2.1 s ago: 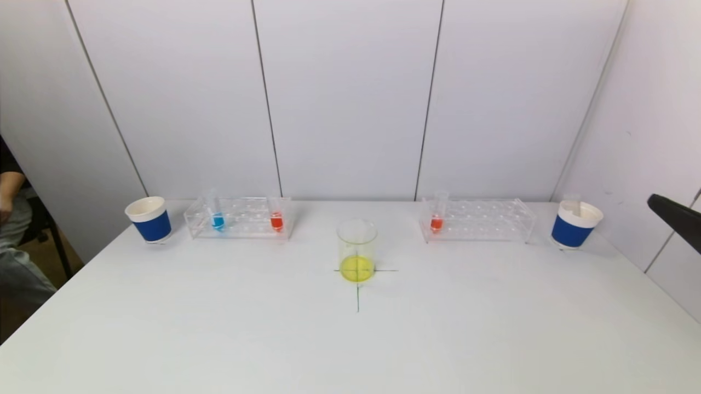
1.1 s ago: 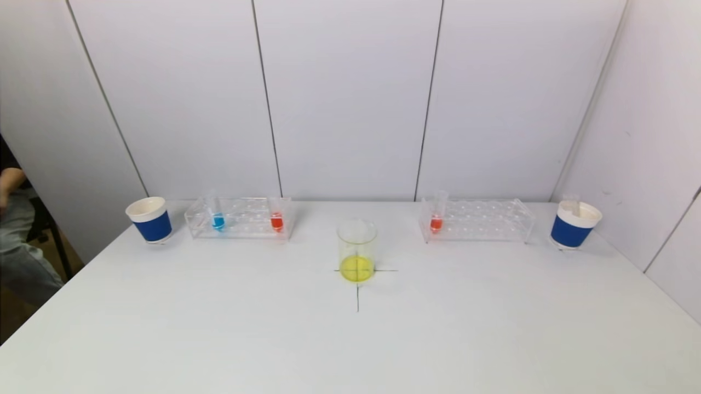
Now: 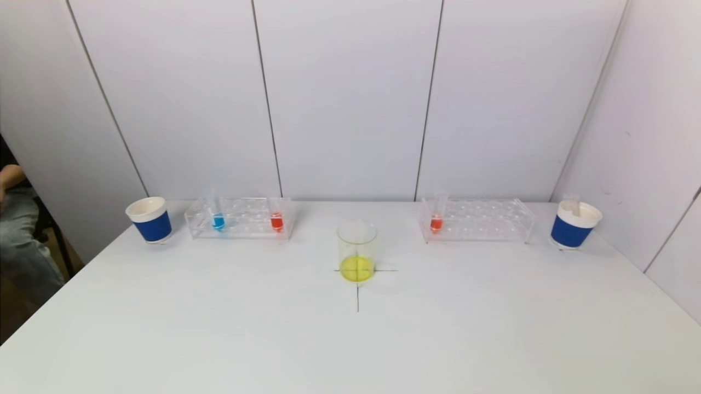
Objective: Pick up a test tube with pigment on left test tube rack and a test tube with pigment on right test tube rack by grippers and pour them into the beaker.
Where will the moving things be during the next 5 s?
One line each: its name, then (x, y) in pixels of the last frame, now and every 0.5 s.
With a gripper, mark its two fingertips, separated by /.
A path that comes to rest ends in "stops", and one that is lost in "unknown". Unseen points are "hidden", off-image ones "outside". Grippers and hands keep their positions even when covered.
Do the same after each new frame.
robot's left gripper: outside outside outside outside outside outside/(25, 229) (85, 168)/(151, 170) (150, 169)/(202, 171) (169, 185)/(214, 186) (177, 193)/(220, 194) (180, 195)/(222, 196)

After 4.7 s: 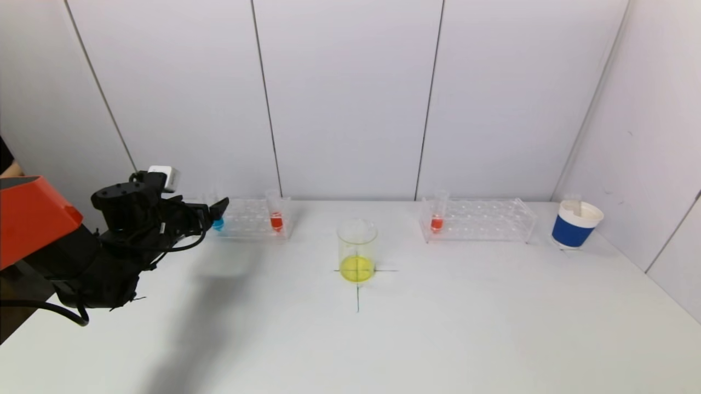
robot's left gripper: (179, 194)/(221, 195) (180, 195)/(221, 195) (176, 194)/(218, 194) (179, 192)/(220, 192) (183, 191)/(223, 191) (186, 191)/(226, 192) (186, 192)/(226, 193) (187, 191)/(225, 192) (200, 190)/(212, 191) stops

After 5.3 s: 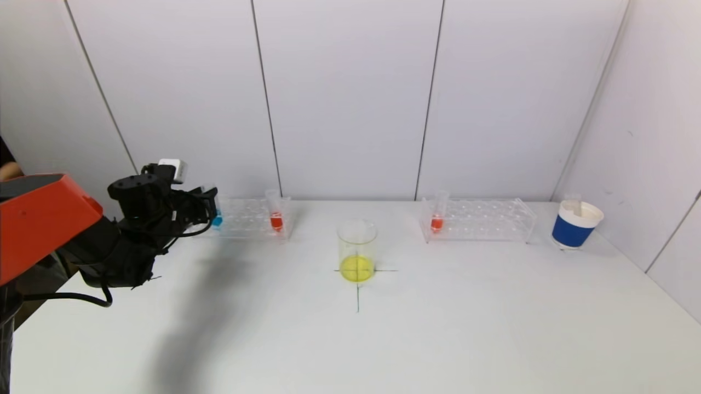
test tube with blue pigment: (214, 206) (209, 191) (207, 173) (217, 148) (248, 115) (292, 114) (328, 123) (343, 136) (353, 158) (352, 171) (352, 184)
robot's left gripper: (201, 185)/(209, 186) (196, 171)/(205, 172) (193, 153)/(202, 153) (198, 123)/(208, 123) (230, 83)/(241, 84) (281, 76)/(291, 79) (325, 92)/(334, 98) (345, 108)/(352, 117) (360, 138)/(364, 148) (363, 159)/(365, 170) (361, 171)/(363, 182)

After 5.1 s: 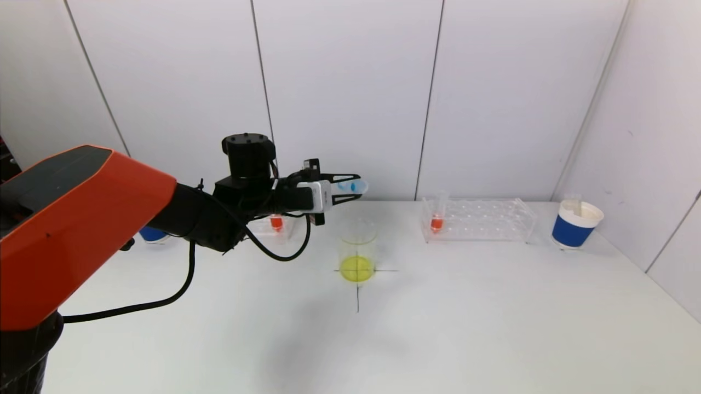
test tube with blue pigment: (352, 187) (349, 190) (347, 194) (345, 195) (344, 193) (344, 192) (345, 189) (344, 185) (344, 181) (345, 177) (345, 173)
robot's left gripper: (359, 174)/(360, 185) (355, 181)/(355, 192) (354, 186)/(354, 196) (350, 189)/(350, 199) (350, 187)/(349, 197) (350, 187)/(349, 197) (350, 184)/(349, 194) (350, 182)/(349, 191) (350, 179)/(349, 188) (351, 177)/(350, 185) (351, 172)/(349, 181)

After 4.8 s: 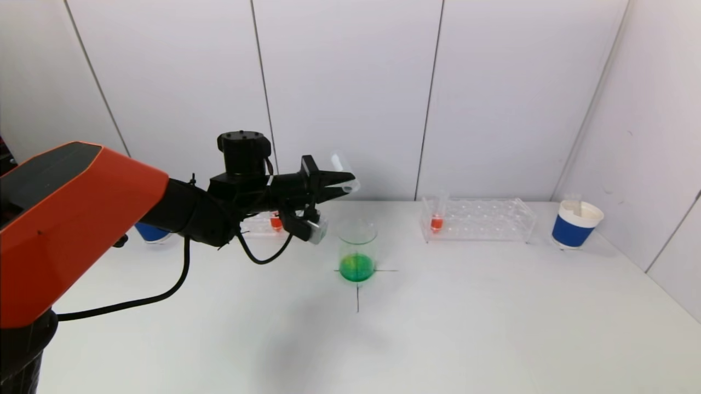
test tube with blue pigment: (345, 174) (346, 171) (348, 173) (349, 175) (334, 154) (307, 120) (264, 117) (219, 115) (179, 127) (139, 142) (121, 155)
robot's left gripper: (352, 174)/(350, 182) (352, 171)/(350, 179) (353, 176)/(351, 184) (355, 169)/(354, 180) (347, 142)/(350, 153) (323, 92)/(330, 102) (284, 77)/(295, 85) (216, 76)/(228, 81) (158, 87)/(171, 90) (125, 106)/(138, 108) (110, 127)/(122, 127)

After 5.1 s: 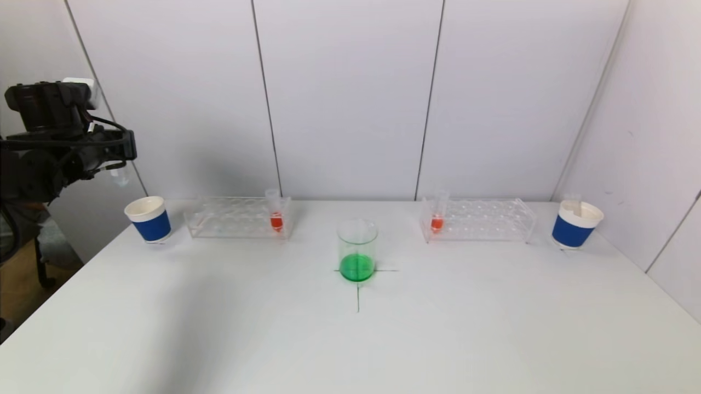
test tube with blue pigment: (117, 159) (126, 167) (140, 183) (146, 197) (149, 205) (149, 206) (148, 208) (150, 213) stops
robot's left gripper: (105, 131)/(118, 131) (113, 143)/(125, 142) (126, 157)/(136, 156) (131, 173)/(142, 172) (131, 181)/(142, 180) (128, 182)/(138, 181) (124, 183)/(139, 181) (108, 185)/(153, 180) (105, 179)/(155, 173) (98, 152)/(152, 146) (65, 148)/(133, 142)

